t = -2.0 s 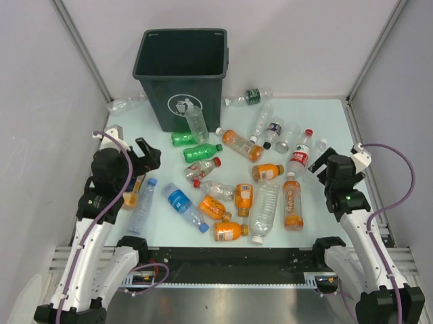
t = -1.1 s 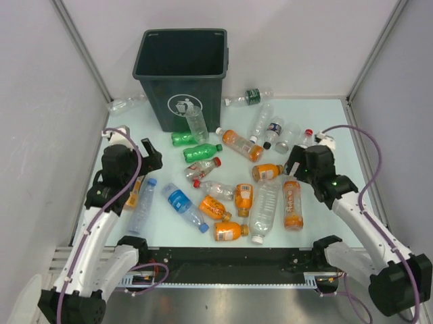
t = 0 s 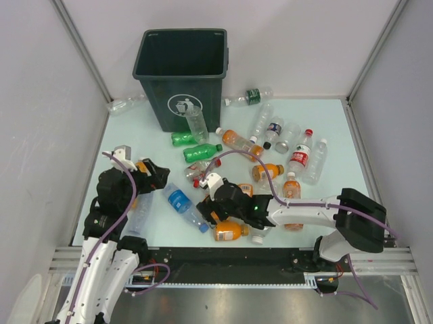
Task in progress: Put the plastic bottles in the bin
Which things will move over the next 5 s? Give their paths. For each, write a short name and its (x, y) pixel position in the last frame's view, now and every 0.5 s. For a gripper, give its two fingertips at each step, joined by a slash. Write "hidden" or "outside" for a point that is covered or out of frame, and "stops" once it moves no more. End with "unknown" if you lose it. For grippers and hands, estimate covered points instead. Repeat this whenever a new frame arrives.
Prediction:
small orange juice bottle: (214, 208) (214, 208) (212, 211) (214, 206) (213, 180) (209, 131) (206, 77) (207, 42) (212, 45) hidden hidden
robot's right gripper: (204, 216)/(219, 199) (202, 212)/(216, 198) (204, 215)/(215, 203) (205, 210)/(216, 198) (202, 194)/(215, 182) (207, 110)/(226, 100) (192, 54)/(211, 48) (200, 43)/(218, 39) (198, 51)/(221, 45) (202, 73)/(228, 67) (235, 137)/(261, 136)

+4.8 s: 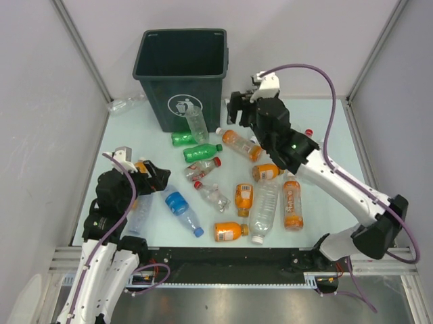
clear bottle with red cap: (213, 196) (213, 196) (213, 196) (213, 196) (213, 196) (213, 196) (208, 191) (203, 149) (201, 95) (191, 67) hidden
robot's right gripper: (229, 104)/(253, 102) (233, 171)/(259, 170) (234, 187)/(259, 186) (218, 197)/(239, 189) (209, 203)/(225, 190) (210, 209)/(224, 196) (211, 205)/(219, 196) (206, 172)/(216, 161) (200, 111)/(213, 102) (185, 76)/(200, 69) (190, 57)/(205, 53)

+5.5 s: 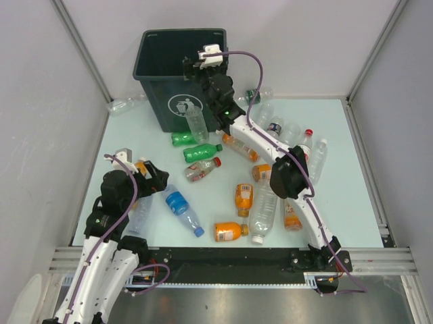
clear bottle with blue cap: (142, 207) (142, 207) (142, 207) (142, 207) (142, 206) (141, 205) (139, 200) (138, 197) (136, 197) (136, 196) (136, 190)
orange bottle with navy label: (135, 184) (135, 184) (135, 184) (135, 184) (133, 183) (131, 182) (120, 180) (105, 175) (98, 171) (103, 173) (111, 176)
robot's left gripper: (146, 179)/(167, 173) (146, 179)/(167, 174) (146, 180)/(167, 174) (146, 192)/(166, 180) (139, 199)/(156, 186) (138, 201)/(154, 187) (148, 198)/(164, 186) (138, 181)/(157, 167) (128, 188)/(146, 173) (133, 191)/(151, 176) (144, 184)/(161, 170)
robot's right gripper: (187, 58)/(212, 53) (187, 57)/(213, 52) (222, 96)/(251, 92) (236, 150)/(262, 147) (230, 172)/(254, 168) (236, 170)/(258, 167) (234, 170)/(257, 168) stops

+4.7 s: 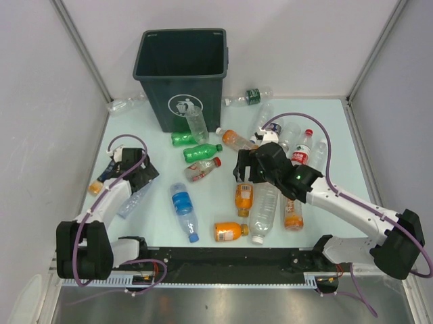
clear bottle with blue cap: (137, 195) (136, 188) (141, 183) (143, 182) (145, 184) (147, 185) (147, 164) (146, 132) (148, 83) (157, 39) (161, 59)
orange bottle with navy label: (106, 174) (113, 177) hidden hidden hidden (119, 180) stops
robot's left gripper: (134, 189)/(152, 176) (150, 186)/(167, 171) (137, 176)/(155, 161) (134, 167)/(156, 160) (143, 174)/(163, 174) (149, 175)/(161, 175) (154, 170)/(155, 170) (151, 142)/(151, 142) (148, 63)/(148, 63) (154, 20)/(154, 20) (144, 24)/(168, 20)
robot's right gripper: (235, 171)/(257, 170) (236, 172)/(258, 171) (236, 173)/(258, 171) (237, 172)/(259, 170) (238, 174)/(260, 173) (239, 174)/(261, 173) (240, 174)/(261, 174) (243, 174)/(264, 174) (248, 170)/(269, 170) (251, 163)/(272, 163) (253, 161)/(275, 162)

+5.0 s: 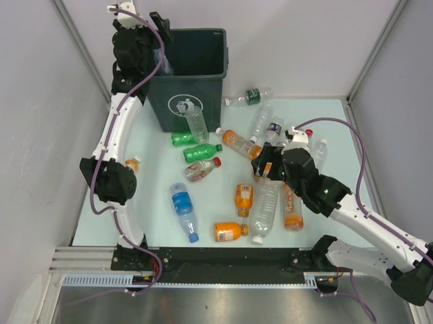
small orange juice bottle: (230, 232) (230, 232) (230, 232) (230, 232) (230, 232) (230, 232) (231, 230) (231, 228) (227, 206) (218, 169) (204, 110)
robot's left gripper: (144, 24)/(168, 19) (143, 29)/(168, 25) (146, 96)/(170, 94) (174, 154)/(194, 155) (204, 185)/(223, 195) (216, 212)/(232, 229) (216, 221)/(229, 241) (217, 224)/(226, 238) (212, 218)/(220, 232) (197, 178)/(210, 188) (186, 123)/(203, 128)
robot's right gripper: (253, 161)/(275, 162) (255, 164)/(278, 166) (259, 178)/(283, 181) (255, 182)/(279, 184) (258, 179)/(282, 181) (265, 175)/(289, 179) (268, 176)/(292, 181) stops

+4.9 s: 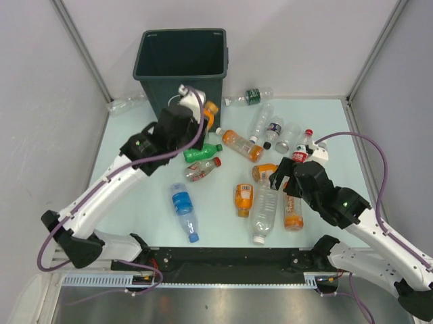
small orange juice bottle: (206, 117) (181, 54) (166, 28) hidden hidden hidden hidden hidden hidden hidden hidden
robot's left gripper: (187, 129)/(203, 135) (169, 55)/(187, 54) (160, 47)/(176, 41) (158, 46)/(182, 39) (158, 81)/(182, 78) (176, 127)/(197, 130) (188, 139)/(210, 139) (188, 127)/(209, 126) (190, 120)/(207, 119) (190, 121)/(203, 121) (189, 113)/(202, 114)
robot's right gripper: (271, 177)/(294, 182) (275, 172)/(297, 178) (275, 171)/(296, 177) (273, 171)/(295, 178) (276, 171)/(299, 178) (278, 175)/(301, 181) (276, 172)/(299, 179) (279, 172)/(302, 179) stops

